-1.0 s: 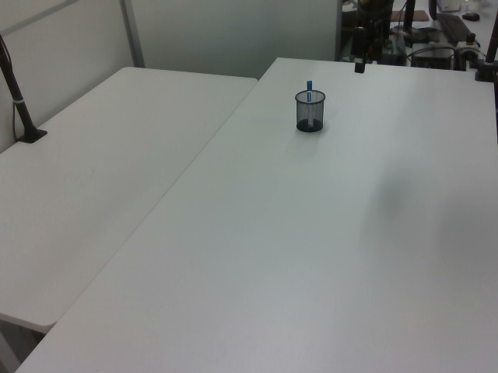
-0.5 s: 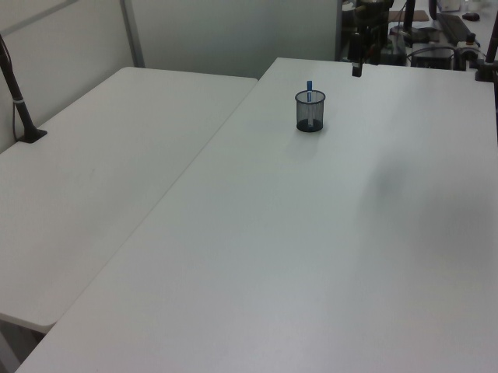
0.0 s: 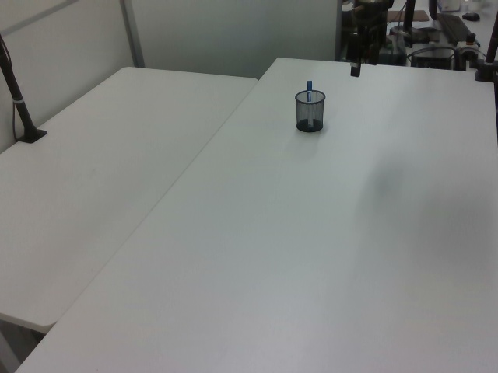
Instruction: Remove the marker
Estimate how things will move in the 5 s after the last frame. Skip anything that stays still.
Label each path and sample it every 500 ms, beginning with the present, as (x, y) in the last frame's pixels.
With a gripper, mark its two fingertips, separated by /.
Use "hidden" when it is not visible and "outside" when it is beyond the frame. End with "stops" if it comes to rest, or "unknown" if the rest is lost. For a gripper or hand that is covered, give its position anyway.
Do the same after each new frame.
white marker with blue cap: (310, 104) (310, 104) (310, 104) (310, 104) (310, 104) (310, 104) (310, 104) (311, 104) (316, 102) (316, 95) (308, 58)
gripper: (372, 65)/(355, 76) (371, 66)/(354, 78) (360, 52)/(341, 61) (339, 40)/(314, 40) (324, 63)/(305, 63) (322, 73)/(306, 73) (322, 78)/(306, 79) (321, 82)/(309, 84) (317, 84)/(311, 84) (315, 80)/(310, 81) (308, 43)/(303, 42)

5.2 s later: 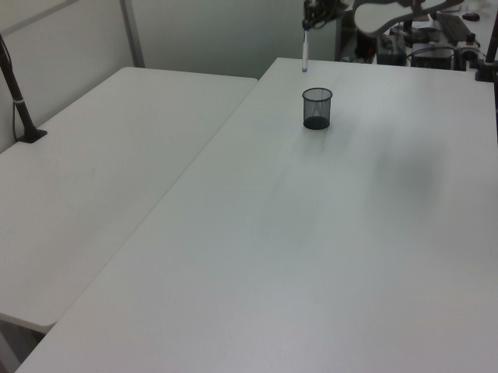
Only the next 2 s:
white marker with blue cap: (306, 47) (316, 100) (323, 161) (327, 180) (327, 181)
gripper: (308, 28)/(304, 27) (311, 74)/(306, 75) (307, 143)/(304, 146) (310, 171)/(304, 182) (314, 151)/(302, 168)

